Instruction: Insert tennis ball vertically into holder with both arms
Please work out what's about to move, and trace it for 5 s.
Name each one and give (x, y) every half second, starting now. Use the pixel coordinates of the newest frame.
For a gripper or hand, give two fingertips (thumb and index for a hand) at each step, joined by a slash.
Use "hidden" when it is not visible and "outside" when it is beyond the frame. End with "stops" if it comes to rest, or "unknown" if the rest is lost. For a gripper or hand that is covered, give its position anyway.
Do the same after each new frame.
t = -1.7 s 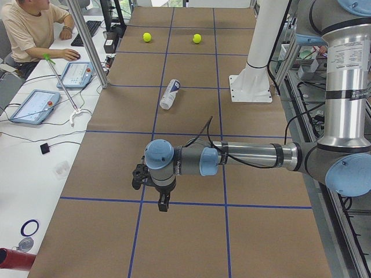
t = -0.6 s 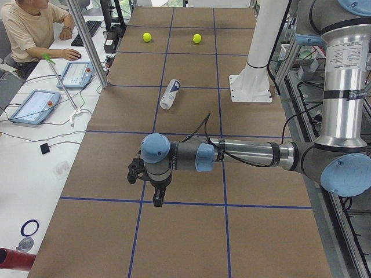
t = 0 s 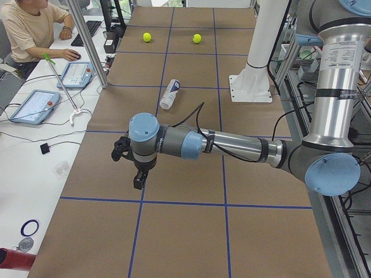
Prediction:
hand on the right: (60, 37)/(63, 40) (73, 31)/(77, 32) (86, 24)/(92, 25) stops
robot's left gripper: (143, 187)/(151, 167) (136, 177)/(147, 159) (127, 138)/(142, 127) (129, 102)/(145, 95) (149, 79)/(164, 76) (162, 74)/(176, 74) (166, 76)/(180, 79) (165, 78)/(178, 81) (166, 80)/(179, 83) (166, 81)/(179, 84) (168, 84)/(180, 86)

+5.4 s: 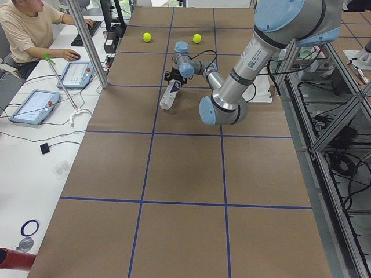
clear tennis ball can: (170, 94) (170, 95) (169, 95) (168, 90) (166, 80) (167, 68) (169, 64) (170, 65) (171, 66) (172, 67) (172, 70)
robot's left gripper: (169, 84)/(181, 87) (168, 85)/(180, 88) (168, 86)/(180, 88) (168, 85)/(178, 88) (165, 72)/(175, 75) (164, 55)/(174, 55) (161, 42)/(171, 39) (159, 43)/(169, 37) (163, 53)/(172, 47) (165, 61)/(173, 55) (165, 63)/(173, 56)

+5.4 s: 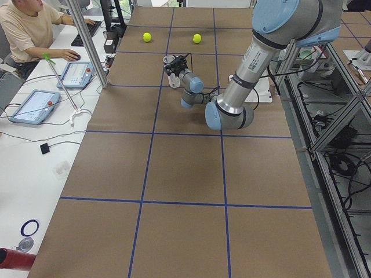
robot's left gripper: (165, 63)/(173, 56) (164, 62)/(174, 56) (164, 62)/(176, 56) (165, 62)/(176, 56) (168, 63)/(179, 58) stops
robot's right gripper: (180, 7)/(179, 2) (180, 8)/(179, 3) (180, 8)/(179, 3) (180, 8)/(179, 3) (180, 8)/(179, 3) (181, 8)/(179, 4) (181, 10)/(179, 5) (182, 18)/(182, 14) (192, 30)/(193, 25) (198, 36)/(198, 30) (197, 38)/(197, 32)

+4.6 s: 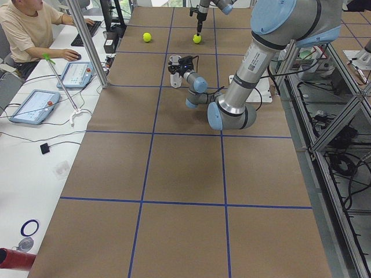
yellow tennis ball: (197, 39) (197, 39) (197, 39) (194, 37) (189, 37) (182, 40) (176, 43) (175, 47) (175, 51) (176, 62) (176, 82)
hand on the left: (74, 53)/(79, 55) (74, 53)/(79, 55) (74, 53)/(79, 56) (74, 53)/(79, 56) (74, 53)/(79, 56) (74, 53)/(79, 56) (74, 53)/(79, 56) (74, 53)/(79, 55) (74, 53)/(78, 55) (71, 49)/(76, 51) (70, 45)/(75, 47)
hand on the right: (89, 24)/(95, 24) (89, 24)/(95, 24) (89, 24)/(95, 24) (89, 24)/(95, 24) (89, 24)/(95, 24) (89, 24)/(95, 24) (89, 24)/(95, 24) (88, 24)/(95, 23) (88, 23)/(94, 22) (81, 22)/(86, 20) (71, 26)/(74, 21)
robot's right gripper: (198, 36)/(198, 30) (197, 39)/(196, 33) (198, 41)/(197, 35) (196, 39)/(196, 35) (184, 37)/(184, 34) (179, 39)/(181, 35) (175, 45)/(178, 42) (172, 51)/(176, 47) (175, 54)/(178, 50) (176, 56)/(179, 50) (175, 54)/(179, 47)

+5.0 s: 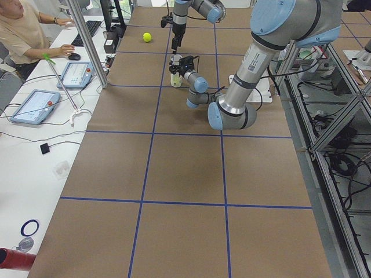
hand on the right: (71, 25)/(74, 21) (70, 26)/(74, 23) (69, 27)/(74, 24) (70, 26)/(74, 23) (71, 25)/(75, 21) (72, 23)/(75, 18) (76, 23)/(80, 18) (82, 23)/(88, 20) stops
robot's right gripper: (175, 54)/(179, 47) (175, 53)/(179, 46) (172, 48)/(175, 40) (169, 44)/(171, 36) (165, 37)/(166, 29) (158, 25)/(158, 18) (148, 25)/(148, 19) (146, 30)/(145, 24) (146, 34)/(145, 28) (148, 38)/(147, 32) (148, 40)/(147, 34)

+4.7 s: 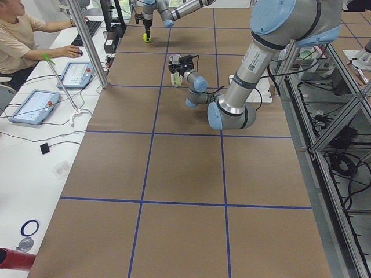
yellow tennis ball: (147, 37) (146, 35) (145, 33) (144, 32) (160, 35) (176, 40) (181, 45) (183, 48) (180, 50) (177, 54) (176, 58)
hand on the left: (75, 49)/(81, 51) (75, 48)/(81, 51) (75, 48)/(81, 51) (75, 48)/(81, 51) (72, 45)/(78, 47) (64, 38)/(70, 40) (31, 18)/(32, 15) (13, 7)/(11, 1) (13, 7)/(12, 0) (13, 9)/(12, 2) (13, 12)/(12, 3)
robot's right gripper: (148, 39)/(147, 33) (148, 40)/(147, 35) (145, 38)/(144, 34) (146, 32)/(147, 29) (158, 31)/(160, 29) (175, 43)/(178, 40) (183, 49)/(186, 46) (181, 52)/(183, 48) (179, 54)/(181, 50) stops

